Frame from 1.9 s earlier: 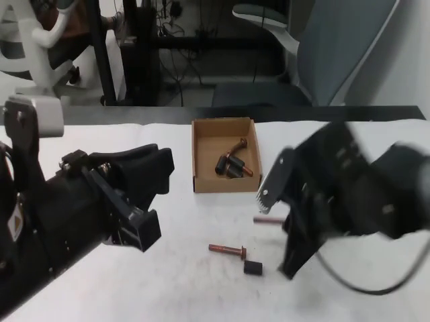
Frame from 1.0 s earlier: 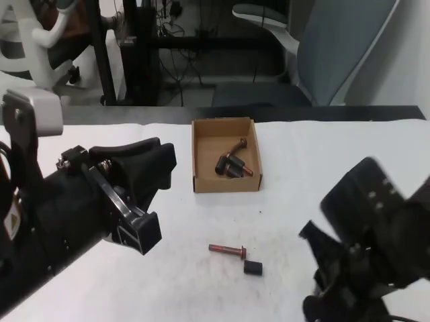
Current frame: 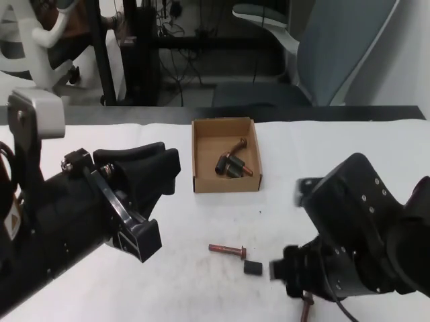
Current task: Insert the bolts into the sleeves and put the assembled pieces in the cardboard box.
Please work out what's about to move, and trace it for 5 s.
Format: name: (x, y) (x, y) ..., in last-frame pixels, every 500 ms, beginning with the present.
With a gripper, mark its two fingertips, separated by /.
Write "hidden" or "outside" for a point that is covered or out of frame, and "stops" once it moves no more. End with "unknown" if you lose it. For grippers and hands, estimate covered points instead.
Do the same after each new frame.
copper bolt: (306, 309) (306, 309) hidden hidden (257, 181) (229, 178) (221, 158) (210, 154) (207, 154) (209, 155) (212, 156)
black sleeve: hidden hidden hidden hidden hidden hidden (219, 209) (218, 206) (211, 196) (204, 184) (206, 183)
left gripper: (163, 144)/(177, 152) (163, 144)/(177, 152) (163, 144)/(177, 152) (165, 180)/(179, 189) (177, 252)/(190, 262) (209, 246)/(222, 258) (212, 213)/(226, 224) (212, 197)/(226, 208) (206, 191)/(219, 200) (198, 179)/(212, 189) (200, 178)/(214, 188)
right gripper: (303, 285)/(321, 290) (300, 301)/(319, 305) (292, 315)/(310, 318) (293, 289)/(301, 294) (259, 181)/(250, 190) (232, 176)/(222, 184) (224, 155)/(214, 164) (213, 150)/(203, 159) (210, 148)/(199, 157) (212, 148)/(199, 156) (216, 151)/(202, 158)

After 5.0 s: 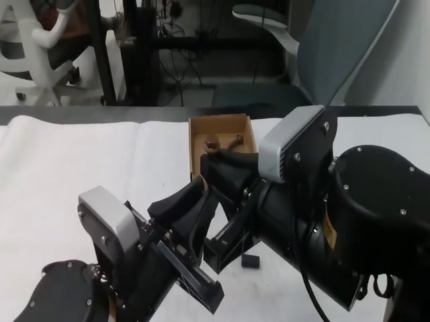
copper bolt: (212, 156) (200, 164) (196, 167) (224, 113) (214, 134) (210, 142) (211, 143) (216, 148) hidden hidden hidden
black sleeve: (206, 183) (199, 174) (196, 169) (224, 115) (214, 131) (211, 140) (212, 142) (217, 148) hidden hidden hidden
black sleeve: (251, 262) (251, 262) (251, 262) (251, 262) (251, 262) (251, 262) (255, 253) (262, 238) (318, 205) (343, 244) (344, 244)
left gripper: (200, 178)/(214, 188) (192, 167)/(206, 177) (187, 159)/(202, 169) (220, 107)/(226, 119) (216, 119)/(222, 127) (207, 85)/(213, 104) (200, 90)/(206, 112) (200, 144)/(208, 164) (229, 233)/(228, 254) (230, 243)/(229, 254) (235, 243)/(234, 254)
right gripper: (216, 151)/(202, 158) (218, 150)/(195, 169) (230, 149)/(189, 176) (318, 201)/(282, 228) (283, 238)/(265, 276) (258, 245)/(250, 272) (259, 245)/(257, 266) (267, 233)/(264, 246) (325, 202)/(318, 215) (351, 245)/(342, 258) (352, 245)/(342, 258)

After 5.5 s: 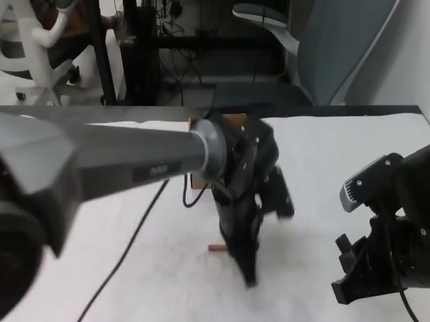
copper bolt: (227, 248) hidden (248, 175) (266, 228) (266, 260) (267, 277) (271, 274) (270, 224) (239, 158) (218, 148) (209, 160)
black sleeve: (344, 244) (311, 244) (290, 246) (282, 261) (276, 277) (271, 295) (272, 283) (271, 228) (239, 160) (217, 148) (209, 160)
left gripper: (239, 243)/(240, 253) (276, 88)/(285, 102) (234, 149)/(248, 157) (254, 197)/(267, 208) (258, 224)/(270, 236) (261, 240)/(272, 252) (259, 246)/(273, 263) (201, 202)/(228, 227) (59, 138)/(72, 144) (32, 178)/(43, 185) (20, 186)/(31, 192)
right gripper: (352, 245)/(342, 258) (316, 247)/(307, 264) (296, 247)/(285, 268) (287, 261)/(279, 282) (281, 274)/(276, 298) (276, 287)/(270, 312) (277, 269)/(266, 295) (275, 222)/(267, 242) (242, 153)/(234, 166) (219, 134)/(215, 147) (212, 133)/(209, 151)

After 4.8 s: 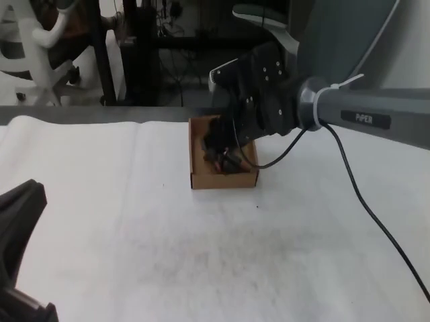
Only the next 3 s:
copper bolt: (212, 158) (204, 164) stops
black sleeve: (212, 156) (204, 164) stops
left gripper: (32, 181)/(43, 188) (3, 194)/(13, 199) (0, 176)/(4, 183) (31, 178)/(40, 183) (37, 186)/(47, 191) (80, 233)/(88, 238) (84, 241)/(92, 246)
right gripper: (212, 133)/(209, 151) outside outside outside outside (386, 253)/(380, 259) (384, 266)/(378, 270)

